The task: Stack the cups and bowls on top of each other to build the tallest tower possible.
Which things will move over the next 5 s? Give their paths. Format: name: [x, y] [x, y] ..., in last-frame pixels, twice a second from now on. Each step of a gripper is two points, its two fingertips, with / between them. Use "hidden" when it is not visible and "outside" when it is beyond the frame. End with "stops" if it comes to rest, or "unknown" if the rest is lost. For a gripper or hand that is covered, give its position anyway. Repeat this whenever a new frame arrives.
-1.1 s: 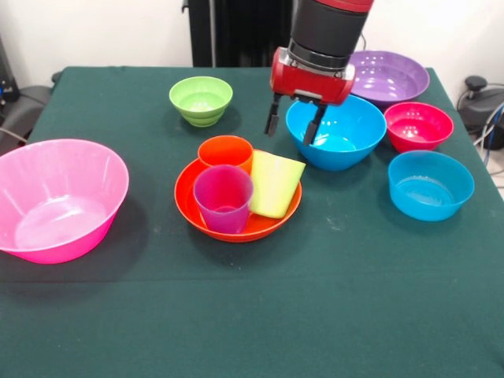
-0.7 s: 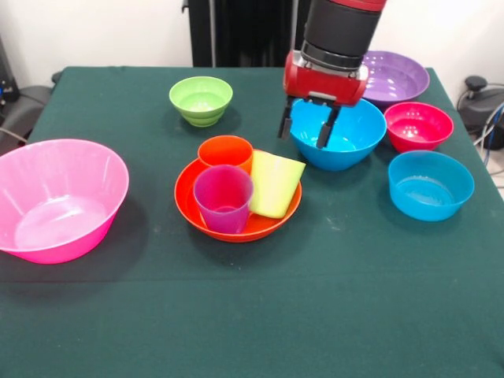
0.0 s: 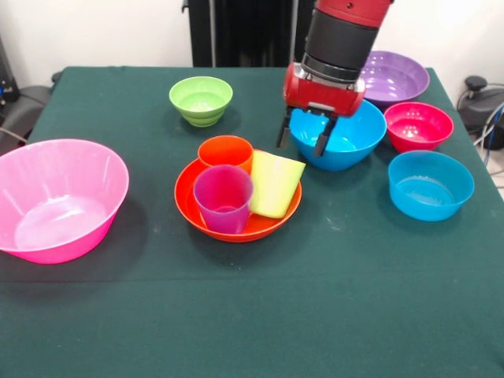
gripper: [316, 155]/[289, 149] [304, 158]/[278, 151] [302, 161]/[275, 153] [303, 164]/[276, 157] [308, 170]/[281, 163] [310, 170]/[282, 163] [309, 170]/[281, 163] [301, 172]/[274, 165] [306, 172]/[278, 165] [316, 175]/[287, 168] [312, 178]/[283, 171]

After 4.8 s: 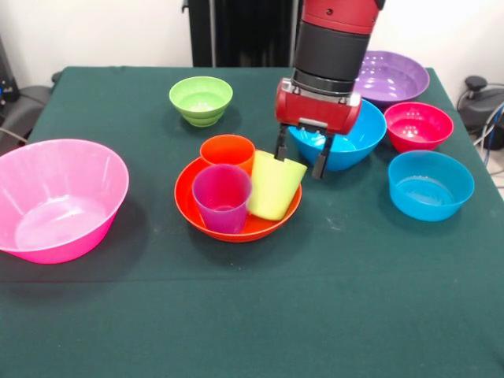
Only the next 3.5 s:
gripper: [316, 176]/[286, 170] [311, 180]/[281, 173] [316, 186]/[285, 180] [320, 191]/[289, 185] [317, 192]/[285, 186] [309, 189]/[277, 182] [306, 188]/[274, 180] [307, 177]/[275, 169]

